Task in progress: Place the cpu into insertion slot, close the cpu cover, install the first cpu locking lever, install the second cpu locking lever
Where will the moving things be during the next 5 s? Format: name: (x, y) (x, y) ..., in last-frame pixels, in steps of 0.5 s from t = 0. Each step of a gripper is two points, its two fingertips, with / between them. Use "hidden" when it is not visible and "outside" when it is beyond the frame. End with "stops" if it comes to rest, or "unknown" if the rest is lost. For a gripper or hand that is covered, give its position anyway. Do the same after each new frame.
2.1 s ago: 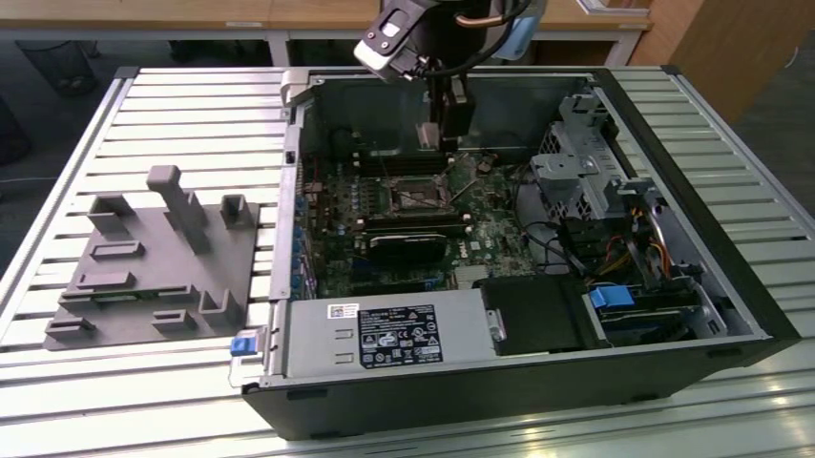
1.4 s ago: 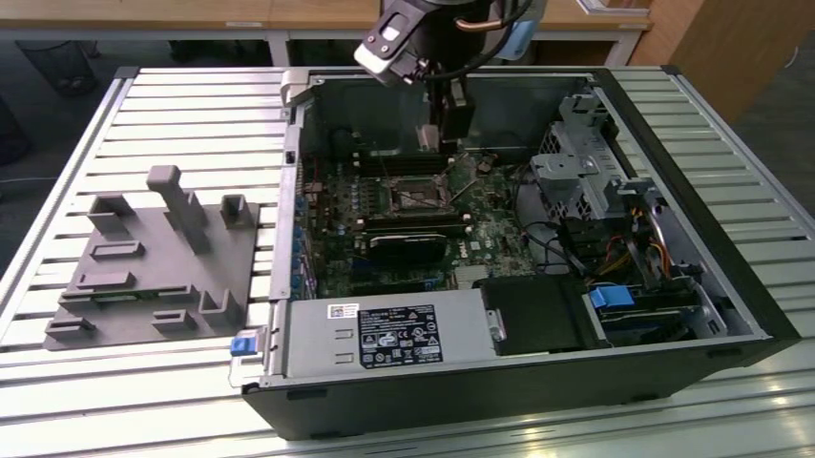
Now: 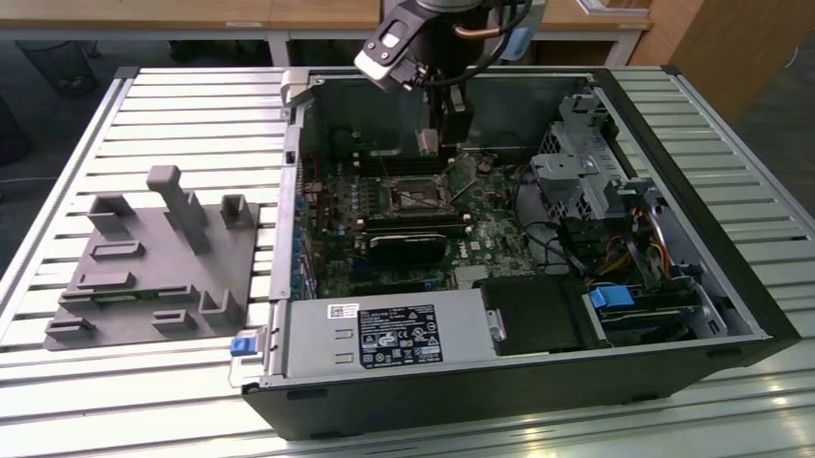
silver CPU chip: (436, 140) (436, 142) (436, 143) (436, 145) (435, 146) (435, 147) (434, 148) (434, 150) (434, 152) (434, 156) (434, 159)
gripper: (452, 184)/(444, 158) (452, 185)/(443, 159) (452, 186)/(443, 160) (452, 187)/(443, 161) (452, 189)/(443, 163) (451, 190)/(443, 164) (451, 191)/(443, 165) (451, 192)/(443, 166) (451, 194)/(443, 168) (451, 198)/(442, 172) (450, 201)/(442, 175)

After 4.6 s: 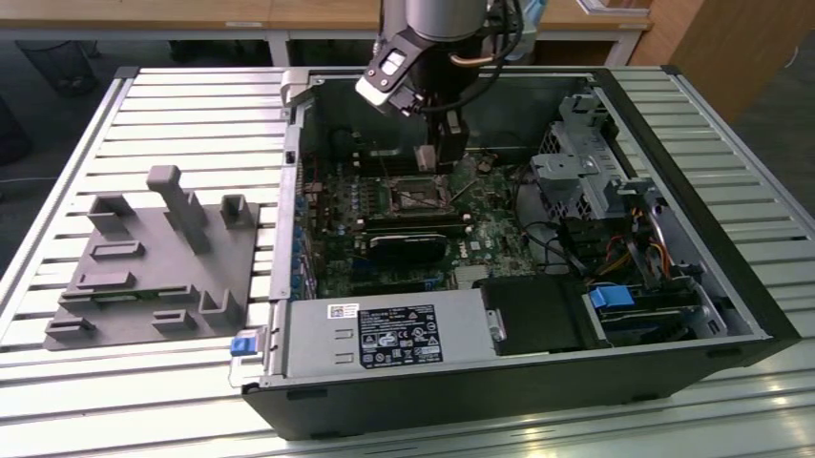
silver CPU chip: (434, 156) (433, 160) (433, 163) (432, 167) (431, 169) (431, 171) (431, 173) (430, 175) (428, 177) stops
gripper: (450, 198)/(442, 173) (450, 201)/(442, 176) (449, 205)/(442, 179) (449, 208)/(442, 183) (449, 211)/(441, 186) (448, 214)/(441, 188) (448, 214)/(441, 189) (447, 216)/(440, 191) (445, 218)/(438, 193) stops

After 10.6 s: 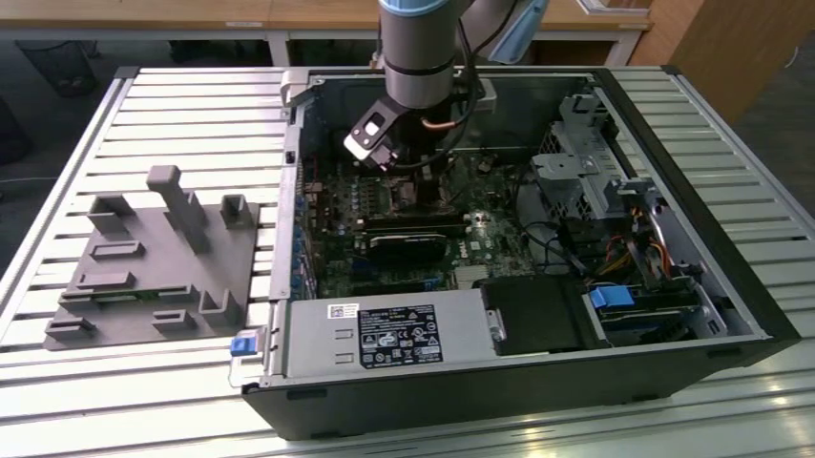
gripper: (432, 232)/(426, 204) (433, 229)/(426, 201) (432, 223)/(427, 202) (431, 217)/(428, 206) (429, 211)/(429, 210) (429, 210)/(429, 210) (429, 209)/(429, 209) stops

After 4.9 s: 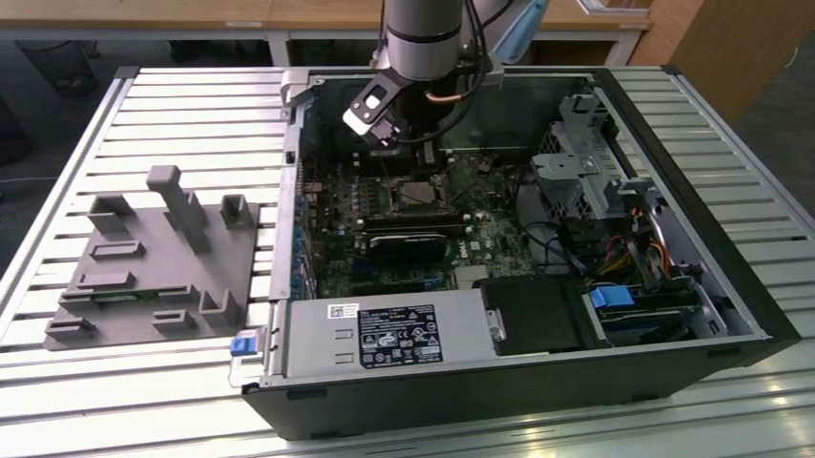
gripper: (430, 204)/(430, 204) (430, 201)/(430, 201) (430, 199)/(430, 199) (430, 197)/(430, 197) (430, 193)/(430, 192) (431, 185)/(431, 184) (431, 185)/(431, 184) (432, 187)/(431, 186) (439, 186)/(439, 186) (449, 185)/(449, 184) (460, 182)/(460, 182)

